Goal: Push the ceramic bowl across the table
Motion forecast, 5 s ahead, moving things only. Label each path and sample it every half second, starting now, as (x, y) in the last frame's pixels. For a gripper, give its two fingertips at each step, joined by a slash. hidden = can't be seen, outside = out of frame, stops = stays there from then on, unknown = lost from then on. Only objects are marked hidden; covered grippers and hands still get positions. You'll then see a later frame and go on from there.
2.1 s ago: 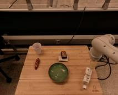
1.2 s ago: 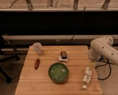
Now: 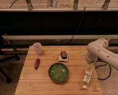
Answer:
robot's right gripper: (87, 71)/(84, 58) (86, 71)/(83, 58) (85, 72)/(82, 59) (84, 73)/(81, 60) (83, 73)/(80, 60) (82, 74)/(79, 61) (82, 74)/(78, 61) (80, 74)/(77, 63) (79, 73)/(77, 65) (77, 70)/(77, 68) (77, 70)/(76, 68)

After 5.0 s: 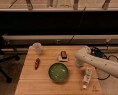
robot's right gripper: (77, 70)/(76, 68) (76, 70)/(75, 68) (75, 70)/(75, 68) (75, 70)/(74, 69) (74, 70)/(74, 69) (74, 70)/(73, 69) (73, 70)/(72, 69) (73, 71)/(72, 69) (72, 71)/(71, 70) (72, 71)/(71, 70) (71, 71)/(70, 70)

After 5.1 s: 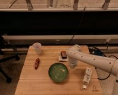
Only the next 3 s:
green ceramic bowl: (58, 73) (57, 73) (54, 73) (51, 74) (48, 75) (45, 76) (42, 77)
robot's right gripper: (71, 72)/(70, 70) (68, 72)/(67, 71) (65, 73)/(64, 72) (62, 73)/(62, 72) (59, 73)/(58, 72) (56, 73)/(55, 72) (53, 74)/(52, 73)

